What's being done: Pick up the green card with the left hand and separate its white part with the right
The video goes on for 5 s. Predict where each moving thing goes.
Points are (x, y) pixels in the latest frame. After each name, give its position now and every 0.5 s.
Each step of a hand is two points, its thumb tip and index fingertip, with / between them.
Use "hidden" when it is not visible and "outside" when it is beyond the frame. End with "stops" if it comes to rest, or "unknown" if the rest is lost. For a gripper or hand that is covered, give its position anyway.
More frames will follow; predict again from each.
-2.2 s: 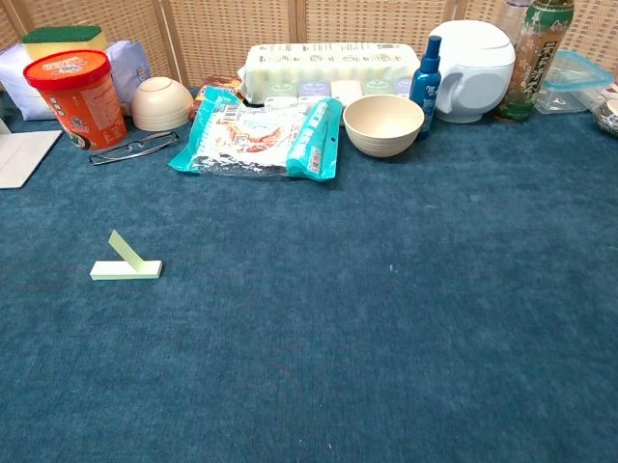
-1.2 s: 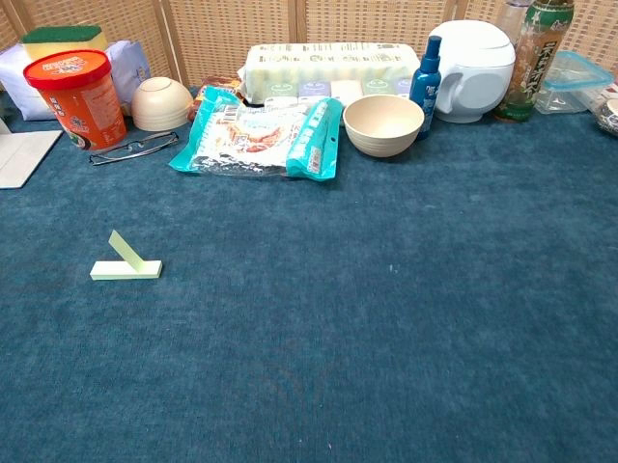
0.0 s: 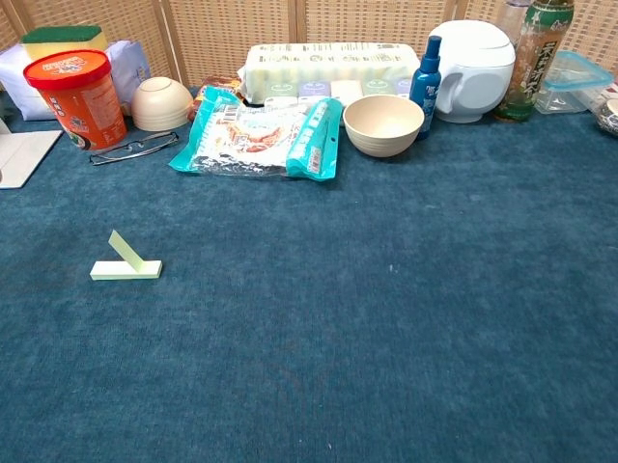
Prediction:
green sticky note pad: (127, 270) (127, 270) (127, 270) (127, 270) (127, 270) (125, 271) (122, 273) (111, 255) (84, 213) (62, 176) (82, 160)
pale paper strip: (127, 251) (127, 251) (127, 251) (127, 251) (127, 251) (124, 252) (120, 255) (121, 258) (101, 225) (81, 187) (101, 169)
left robot hand: outside (4, 241)/(36, 210) (43, 258)/(70, 231) (76, 273)/(101, 248) (97, 282)/(120, 258) (100, 283)/(119, 261) (100, 284)/(115, 264) (85, 259)/(101, 244) (53, 214)/(72, 202) (30, 177)/(51, 165) (50, 161)/(74, 150)

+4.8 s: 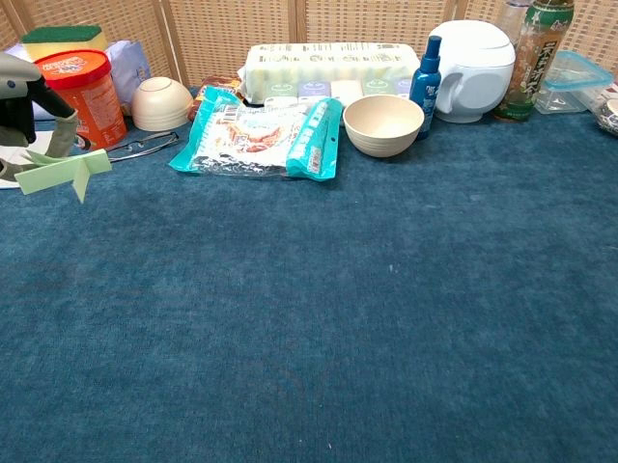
green sticky note pad: (63, 170) (112, 146) (186, 122) (238, 108) (277, 101) (297, 109) (310, 124) (318, 132) (325, 135) (328, 135) (323, 137)
pale paper strip: (81, 179) (131, 153) (205, 125) (264, 111) (308, 104) (326, 113) (335, 130) (343, 138) (348, 142) (353, 141) (357, 142)
left robot hand: (31, 172)/(53, 159) (79, 145)/(106, 135) (152, 123)/(179, 112) (202, 110)/(230, 98) (240, 104)/(267, 90) (262, 112)/(285, 98) (275, 126)/(297, 112) (285, 134)/(306, 120) (292, 137)/(314, 123) (295, 137)/(317, 122) (292, 140)/(313, 126)
right robot hand: outside outside (582, 158)/(562, 44) (533, 135)/(512, 35) (477, 133)/(455, 73) (436, 142)/(417, 98) (399, 144)/(384, 105) (372, 147)/(357, 112) (356, 152)/(342, 121) (356, 162)/(347, 138) (357, 157)/(349, 141)

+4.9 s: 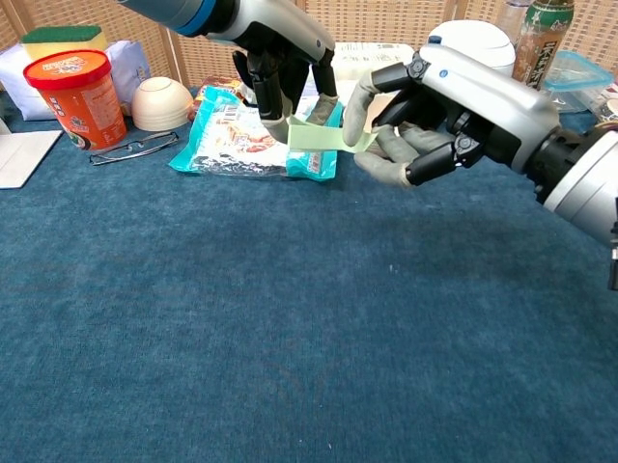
pale paper strip: (357, 142) (358, 143) (355, 146) (356, 146) (361, 145) (364, 142) (368, 141) (370, 140) (366, 141) (355, 139) (356, 138)
right robot hand: (356, 157)/(350, 143) (359, 153)/(349, 137) (360, 152)/(358, 145) (361, 150)/(360, 144) (365, 150)/(358, 140) (367, 150)/(351, 134) (371, 150)/(352, 131) (376, 148)/(359, 131) (380, 148)/(362, 128) (394, 142)/(371, 115) (385, 141)/(358, 109)

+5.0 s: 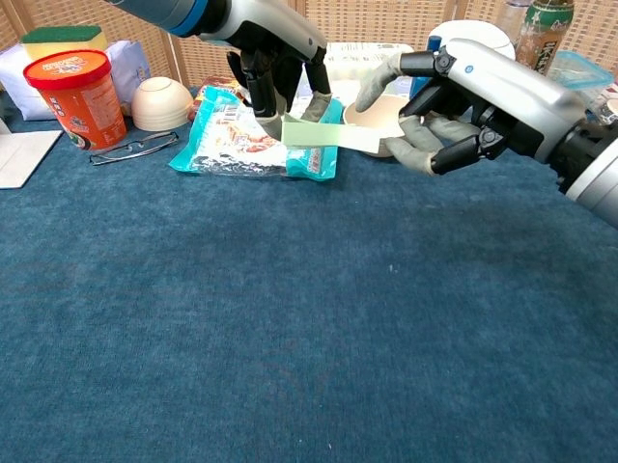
green sticky note pad: (319, 133) (321, 134) (323, 136) (323, 139) (320, 143) (318, 144) (298, 142) (269, 139) (249, 140) (271, 202) (289, 241)
pale paper strip: (356, 138) (353, 139) (352, 142) (354, 144) (358, 145) (360, 143) (390, 150) (417, 161) (393, 216) (372, 252) (373, 255)
left robot hand: (286, 138)/(308, 123) (288, 138)/(310, 123) (290, 140)/(312, 126) (290, 142)/(312, 127) (287, 145)/(311, 130) (286, 147)/(312, 132) (265, 145)/(289, 131) (235, 143)/(259, 128) (223, 141)/(241, 125) (231, 134)/(252, 120) (167, 101)/(194, 77)
right robot hand: (386, 141)/(359, 109) (374, 146)/(345, 115) (369, 151)/(347, 131) (368, 153)/(358, 144) (370, 152)/(367, 149) (372, 148)/(369, 144) (389, 140)/(385, 135) (412, 149)/(408, 145) (430, 164)/(403, 123) (450, 161)/(409, 96) (508, 151)/(470, 88)

